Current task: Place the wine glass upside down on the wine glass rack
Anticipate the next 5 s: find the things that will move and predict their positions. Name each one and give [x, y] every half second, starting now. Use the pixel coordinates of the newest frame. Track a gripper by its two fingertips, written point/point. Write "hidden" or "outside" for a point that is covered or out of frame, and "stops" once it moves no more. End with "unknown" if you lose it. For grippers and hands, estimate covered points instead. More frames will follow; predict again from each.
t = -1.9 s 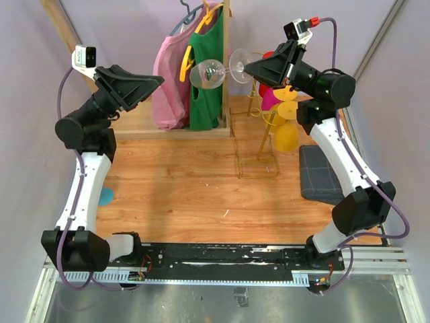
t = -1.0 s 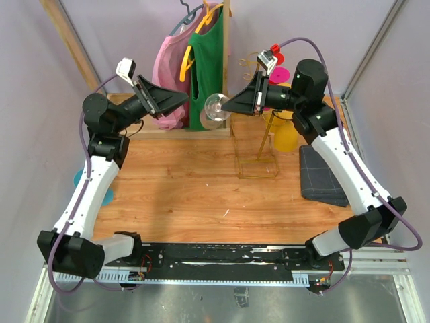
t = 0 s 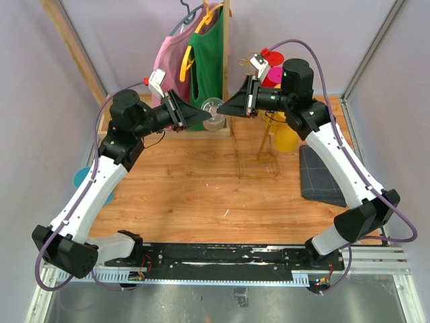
clear wine glass: [214, 114] [214, 112] [214, 112] [214, 110] [215, 110] [226, 107] [237, 100] [238, 101] [237, 102] [239, 103] [240, 98]
robot's left gripper: [209, 115]/[211, 114] [212, 114]/[212, 114] [212, 114]/[212, 113] [212, 113]/[212, 112] [212, 112]/[212, 112] [224, 109]/[224, 109] [238, 98]/[238, 98] [237, 100]/[238, 99] [238, 100]/[239, 100] [242, 100]/[243, 100] [242, 90]/[242, 90]
robot's right gripper: [217, 111]/[218, 111] [218, 110]/[218, 110] [218, 110]/[218, 110] [218, 110]/[221, 111] [260, 93]/[263, 94] [278, 91]/[281, 92] [281, 92]/[284, 94] stops

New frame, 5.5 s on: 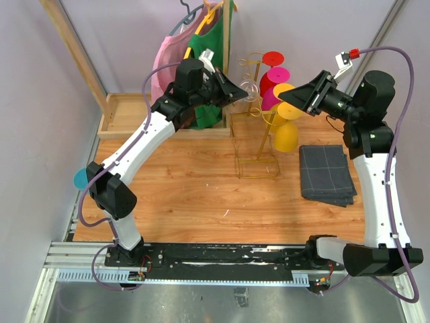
clear wine glass: [243, 98] [248, 96] [252, 96] [253, 98] [254, 101] [255, 103] [250, 114] stops
robot's left gripper: [247, 94]/[247, 94] [250, 93]/[250, 93] [254, 94]/[254, 94] [254, 94]/[254, 94] [253, 95]/[253, 95] [255, 99]/[256, 98] [252, 103]/[256, 99] [247, 108]/[252, 103] [219, 110]/[226, 108] [154, 142]/[164, 140] [130, 166]/[138, 161]

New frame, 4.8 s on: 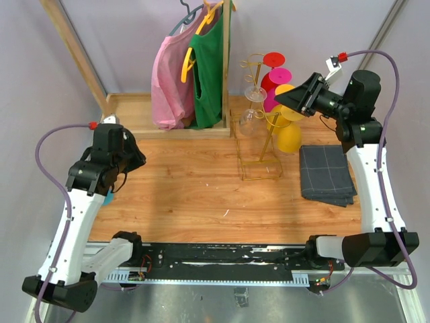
blue wine glass: [91, 185] [91, 185] [91, 185] [91, 185] [91, 185] [93, 187] [99, 186] [136, 164] [177, 149] [205, 137] [213, 106]
robot's left gripper: [136, 160]/[144, 156] [125, 167]/[133, 161] [117, 163]/[123, 156] [97, 167]/[102, 160] [94, 175]/[99, 169] [95, 178]/[98, 174] [100, 173]/[100, 173] [132, 150]/[132, 150] [171, 139]/[172, 139] [193, 129]/[193, 129] [190, 98]/[190, 98]
robot's right gripper: [276, 97]/[279, 100] [274, 103]/[278, 105] [276, 110]/[280, 112] [275, 112]/[279, 113] [275, 112]/[279, 114] [275, 112]/[279, 114] [275, 112]/[279, 114] [277, 113]/[282, 115] [280, 102]/[286, 103] [283, 100]/[290, 101] [277, 93]/[281, 95]

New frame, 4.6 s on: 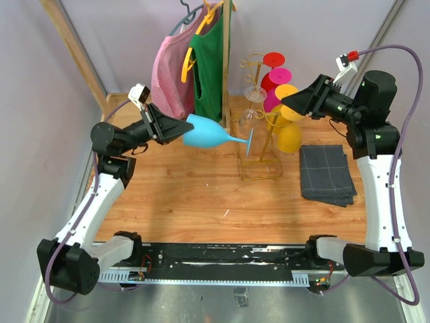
blue wine glass: [213, 133] [212, 96] [213, 76] [213, 69] [215, 68] [216, 66] [228, 61] [226, 80] [215, 106] [213, 111] [213, 112]
robot's left gripper: [193, 124]/[193, 124] [186, 90]/[186, 90] [183, 71]/[183, 71] [182, 67]/[182, 67] [183, 67]/[183, 67] [192, 69]/[174, 66] [178, 82]/[166, 78] [180, 82]/[177, 77] [191, 101]/[192, 95] [198, 106]/[199, 101] [209, 110]/[209, 110]
robot's right gripper: [283, 99]/[289, 101] [277, 87]/[279, 88] [269, 65]/[264, 65] [264, 60]/[255, 59] [254, 62]/[250, 62] [250, 63]/[250, 63] [265, 58]/[264, 58] [248, 72]/[247, 72] [223, 102]/[223, 102] [220, 106]/[220, 106] [218, 107]/[218, 107]

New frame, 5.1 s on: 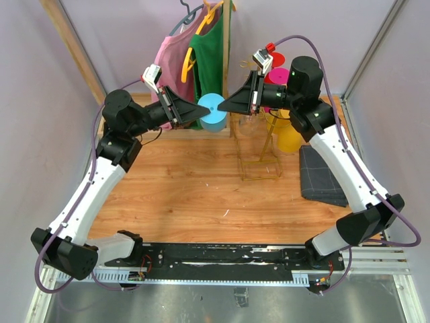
blue wine glass: [213, 112] [212, 109] [213, 112] [226, 119] [239, 125] [245, 125] [250, 124] [253, 124] [254, 126] [252, 129] [249, 130]
robot's left gripper: [210, 110]/[210, 110] [208, 107]/[208, 106] [209, 105]/[209, 105] [220, 111]/[220, 110] [239, 111]/[239, 111] [245, 110]/[245, 110] [252, 113]/[253, 113] [256, 111]/[256, 111] [259, 115]/[259, 114] [259, 118]/[261, 115] [257, 122]/[261, 117]
robot's right gripper: [218, 107]/[218, 107] [219, 107]/[220, 108] [259, 97]/[262, 98] [270, 95]/[273, 97] [279, 95]/[282, 97] stops

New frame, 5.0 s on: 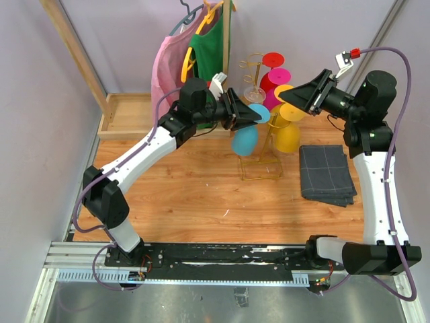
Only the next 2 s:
robot's left gripper: [257, 122]/[261, 117] [253, 129]/[258, 124] [242, 132]/[249, 127] [213, 122]/[229, 119] [190, 116]/[211, 112]

